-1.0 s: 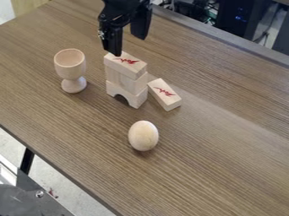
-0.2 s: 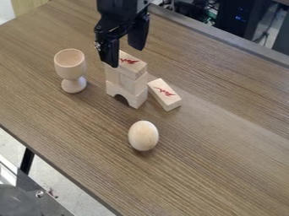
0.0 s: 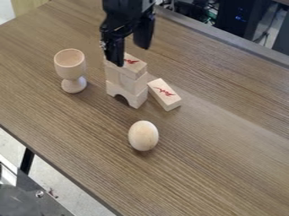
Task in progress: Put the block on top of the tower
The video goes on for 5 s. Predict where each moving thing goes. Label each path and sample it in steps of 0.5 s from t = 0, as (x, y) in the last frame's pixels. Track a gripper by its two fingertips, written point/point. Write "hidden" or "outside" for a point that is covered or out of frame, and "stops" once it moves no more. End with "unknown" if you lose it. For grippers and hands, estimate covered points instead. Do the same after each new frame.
wooden block with red logo: (164, 94) (164, 94) (164, 94) (164, 94) (164, 94) (164, 94) (164, 94) (164, 94) (164, 94) (168, 92) (173, 88)
black robot gripper: (120, 66)/(145, 49) (145, 77)/(174, 62) (160, 96)/(193, 82) (158, 108)/(188, 96) (158, 99)/(186, 86) (156, 91)/(182, 78) (155, 97)/(180, 85) (156, 100)/(179, 87) (157, 104)/(177, 91) (159, 102)/(177, 91) (164, 98)/(180, 86)

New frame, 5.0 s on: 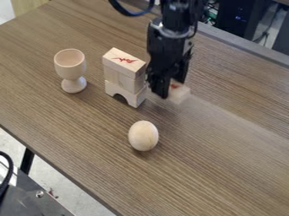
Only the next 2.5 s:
wooden block with red logo: (173, 88) (175, 64) (166, 45) (153, 33) (143, 43) (136, 48)
black robot gripper: (164, 98)/(180, 86) (166, 75)/(183, 63) (157, 57)/(174, 44) (145, 45)/(160, 31) (136, 54)/(151, 41) (129, 59)/(144, 46)

